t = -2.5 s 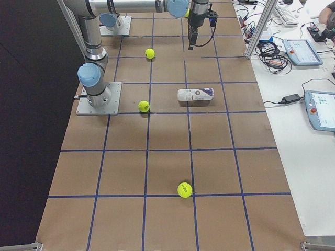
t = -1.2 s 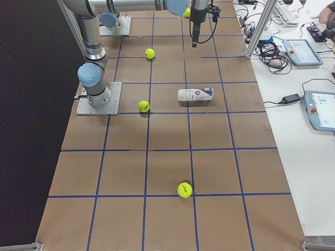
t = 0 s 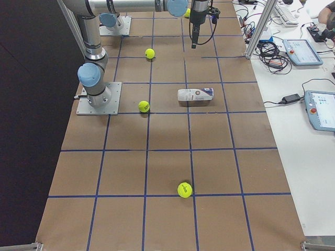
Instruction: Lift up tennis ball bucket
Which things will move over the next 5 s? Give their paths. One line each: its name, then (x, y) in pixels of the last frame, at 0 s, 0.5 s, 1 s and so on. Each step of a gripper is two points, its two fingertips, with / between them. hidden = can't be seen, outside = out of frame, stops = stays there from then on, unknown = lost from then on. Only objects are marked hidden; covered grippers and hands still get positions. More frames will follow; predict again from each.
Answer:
white tennis ball can: (195, 95) (195, 95) (195, 95) (195, 95) (195, 95) (195, 95) (195, 95) (195, 95) (197, 91) (200, 82) (203, 73)
robot's right gripper: (194, 39)/(194, 48) (195, 38)/(194, 47) (194, 35)/(193, 45) (193, 36)/(194, 46) (195, 58)/(196, 69) (192, 74)/(193, 85) (193, 83)/(195, 94) (194, 87)/(196, 98) (194, 91)/(195, 102) (196, 92)/(197, 99) (200, 71)/(204, 78)

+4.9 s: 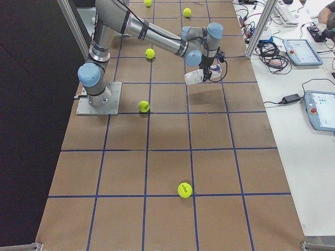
white tennis ball can: (203, 75) (204, 61) (205, 47) (205, 48) (205, 51) (205, 52) (204, 54) stops
robot's left gripper: outside outside outside outside outside outside outside outside outside (197, 17)/(199, 18) (200, 36)/(202, 35)
robot's right gripper: (200, 74)/(204, 81) (201, 53)/(207, 58) (200, 47)/(209, 49) (200, 48)/(209, 48) (201, 52)/(210, 51) (198, 54)/(208, 53) (196, 55)/(208, 54) (203, 47)/(216, 45) (211, 41)/(224, 43) (207, 39)/(217, 46) (195, 36)/(201, 47)

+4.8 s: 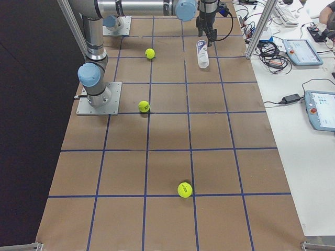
white tennis ball can: (202, 54) (202, 53) (202, 52) (202, 50) (205, 41) (209, 32) (207, 31) (205, 32) stops
robot's left gripper: (199, 30)/(201, 30) (200, 41)/(203, 39) (200, 45)/(202, 43) (203, 38)/(203, 38) (208, 20)/(209, 20) (206, 20)/(206, 21) (205, 24)/(205, 25) (203, 27)/(203, 27) (201, 28)/(201, 28) (202, 23)/(200, 28) (199, 4)/(197, 12)
robot's right gripper: (200, 37)/(208, 46) (190, 35)/(193, 46) (187, 37)/(188, 48) (188, 38)/(188, 49) (193, 39)/(193, 49) (193, 39)/(193, 49) (193, 39)/(193, 50) stops

